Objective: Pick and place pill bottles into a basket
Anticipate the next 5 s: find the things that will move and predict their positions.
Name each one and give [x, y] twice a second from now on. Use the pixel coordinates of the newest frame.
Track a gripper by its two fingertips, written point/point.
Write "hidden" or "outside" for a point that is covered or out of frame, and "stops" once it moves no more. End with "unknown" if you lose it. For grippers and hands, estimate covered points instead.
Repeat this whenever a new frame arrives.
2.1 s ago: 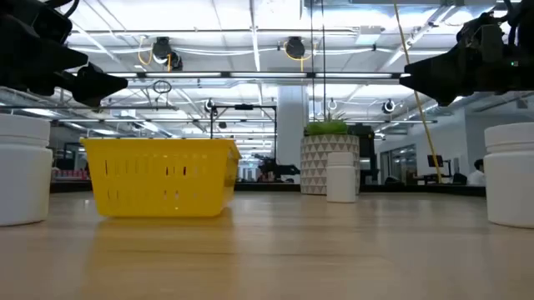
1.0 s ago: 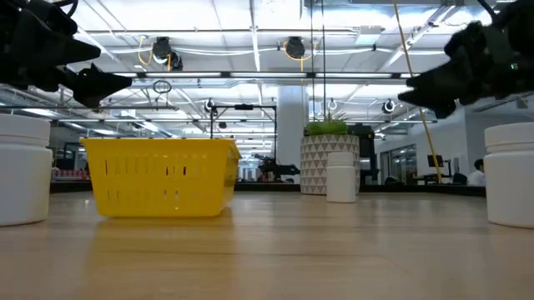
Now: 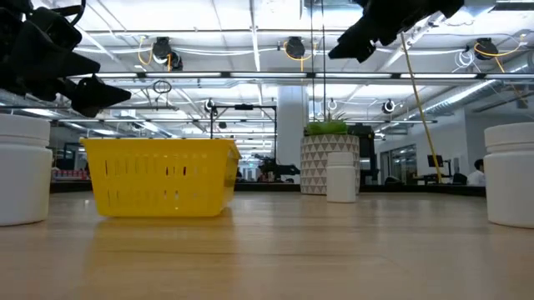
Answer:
robot's right gripper: [339, 43]/[332, 56] [333, 80]/[325, 90] [348, 104]/[342, 111] [338, 122]/[333, 129] [332, 110]/[324, 123] [330, 123]/[324, 135] [334, 139]/[329, 144] [336, 140]/[330, 145] [339, 143]/[333, 148] [338, 154]/[332, 158] [343, 163]/[337, 165]

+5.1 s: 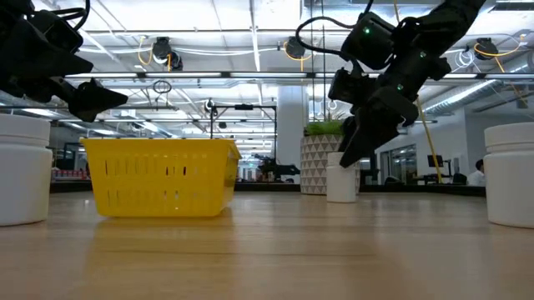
white pill bottle: [341, 178] [330, 161] [319, 145] [301, 116] [275, 66] [252, 72] [232, 93] [219, 98] [214, 103] [212, 124] [211, 145]
robot's left gripper: [124, 102]/[89, 72] [124, 101]/[89, 71] [124, 101]/[89, 71] [126, 98]/[91, 68] [131, 99]/[101, 71] [134, 104]/[104, 78] stops
robot's right gripper: [343, 163]/[337, 165] [337, 159]/[332, 162] [328, 150]/[326, 154] [296, 82]/[292, 92] [276, 38]/[272, 51] [254, 38]/[249, 53] [228, 64]/[224, 75] [220, 77]/[217, 87] [212, 68]/[209, 79] [208, 99]/[205, 108] [208, 123]/[204, 131]

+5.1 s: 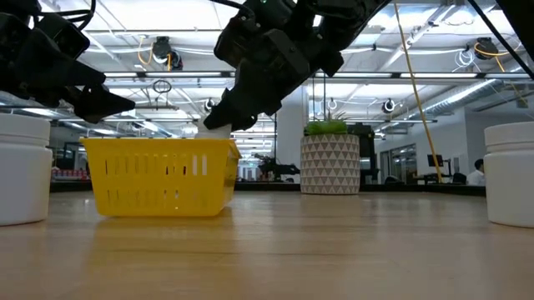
white pill bottle: [210, 149] [214, 169] [217, 173] [220, 176] stops
yellow plastic basket: [161, 177] [164, 177] [166, 177] [175, 177] [184, 177] stops
robot's left gripper: [133, 105]/[104, 80] [133, 105]/[104, 80] [133, 105]/[104, 80] [133, 105]/[103, 79] [130, 111]/[99, 86] [135, 117]/[111, 102] [134, 118]/[111, 101] [136, 116]/[118, 99] [151, 72]/[140, 56] [190, 92]/[175, 86] [202, 102]/[194, 95]
robot's right gripper: [209, 124]/[205, 132] [211, 142]/[207, 149] [217, 149]/[212, 154] [219, 152]/[212, 155] [206, 125]/[198, 130] [240, 23]/[235, 39] [332, 32]/[325, 47] [395, 79]/[382, 93] [412, 113]/[398, 124] [416, 101]/[399, 113] [430, 93]/[408, 107]

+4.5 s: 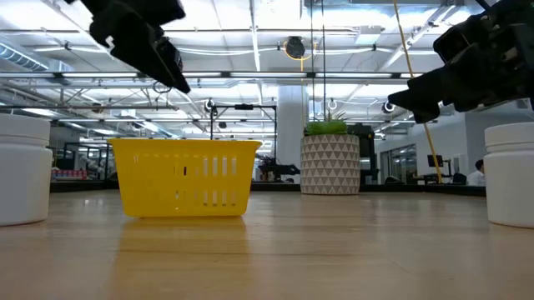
white pill bottle: [221, 177] [221, 177] [221, 177] [221, 177] [221, 177] [221, 177] [219, 177] [218, 177] [216, 152] [215, 113] [195, 108]
robot's left gripper: [190, 92]/[175, 86] [202, 102]/[194, 95] [207, 139]/[198, 135] [210, 142]/[198, 133] [214, 153]/[203, 147] [215, 163]/[205, 158] [213, 162]/[208, 159] [212, 162]/[208, 159] [220, 139]/[215, 134] [223, 99]/[216, 92] [207, 95]/[197, 87]
robot's right gripper: [416, 101]/[399, 113] [430, 93]/[408, 107] stops

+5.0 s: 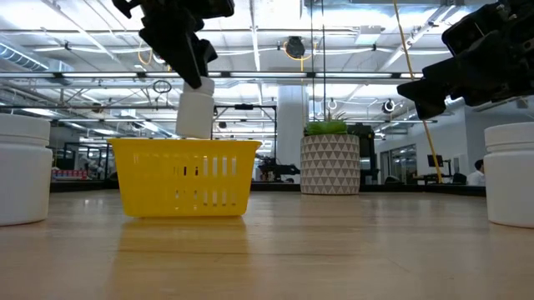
white pill bottle: [195, 108] [187, 110] [182, 129] [180, 158] [183, 157] [195, 172] stops
robot's left gripper: [207, 95]/[197, 87] [199, 95]/[188, 88] [196, 111]/[185, 105] [191, 137]/[179, 133] [191, 137]/[180, 131] [193, 137]/[182, 130] [194, 119]/[186, 114] [162, 88]/[147, 78] [116, 58]/[94, 46] [98, 53]/[75, 40] [94, 71]/[71, 59]
robot's right gripper: [430, 92]/[407, 106] [430, 91]/[407, 105] [430, 91]/[407, 105] [430, 91]/[407, 105] [429, 90]/[407, 104] [430, 91]/[407, 105] [430, 91]/[407, 105] [430, 92]/[408, 107] [432, 92]/[409, 107] [430, 88]/[409, 105] [419, 77]/[398, 97]

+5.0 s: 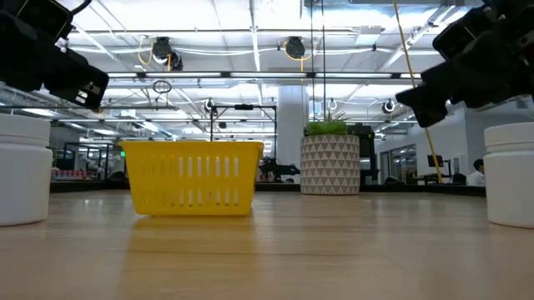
white pill bottle: [15, 170] [15, 170] [15, 170] [15, 170] [15, 170] [15, 170] [15, 170] [13, 170] [9, 170] [55, 144] [113, 111]
robot's left gripper: [94, 71]/[71, 59] [90, 81]/[70, 68] [72, 88]/[35, 71] [66, 88]/[1, 62] [55, 75]/outside [62, 70]/outside [70, 114]/outside [63, 140]/outside [47, 143]/outside [67, 118]/[16, 109] [133, 65]/[101, 54]
robot's right gripper: [419, 77]/[398, 97] [420, 90]/[399, 108] [413, 97]/[396, 113] [413, 101]/[396, 116] [413, 101]/[396, 117] [413, 101]/[396, 117] [413, 102]/[397, 118] [414, 105]/[397, 120] [414, 105]/[398, 120] [414, 105]/[398, 120] [418, 112]/[401, 127]

